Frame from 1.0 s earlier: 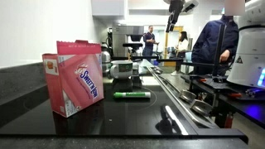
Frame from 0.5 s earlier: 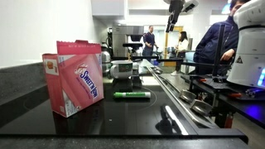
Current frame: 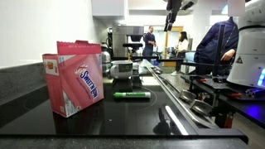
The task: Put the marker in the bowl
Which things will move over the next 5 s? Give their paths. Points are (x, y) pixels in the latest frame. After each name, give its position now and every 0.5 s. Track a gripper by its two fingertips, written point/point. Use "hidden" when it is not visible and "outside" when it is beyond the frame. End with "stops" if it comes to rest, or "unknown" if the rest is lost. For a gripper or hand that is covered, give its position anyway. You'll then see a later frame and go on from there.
green and white marker: (132, 95) (132, 95) (132, 95) (132, 95) (132, 95) (132, 95) (133, 96) (130, 86) (128, 68) (129, 48) (128, 42)
gripper: (165, 31)/(168, 30) (162, 33)/(167, 32) (160, 42)/(168, 41) (146, 68)/(152, 73) (128, 87)/(130, 97) (120, 95)/(119, 101) (119, 97)/(119, 100) (118, 93)/(118, 96) (117, 64)/(117, 64) (118, 41)/(118, 40) (119, 36)/(120, 35)

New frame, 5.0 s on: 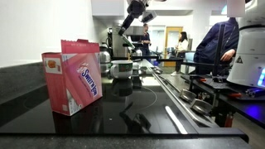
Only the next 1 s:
green and white marker: (128, 42) (123, 46) (119, 58)
gripper: (119, 36)/(120, 35) (114, 40)/(114, 39) (110, 51)/(111, 51)

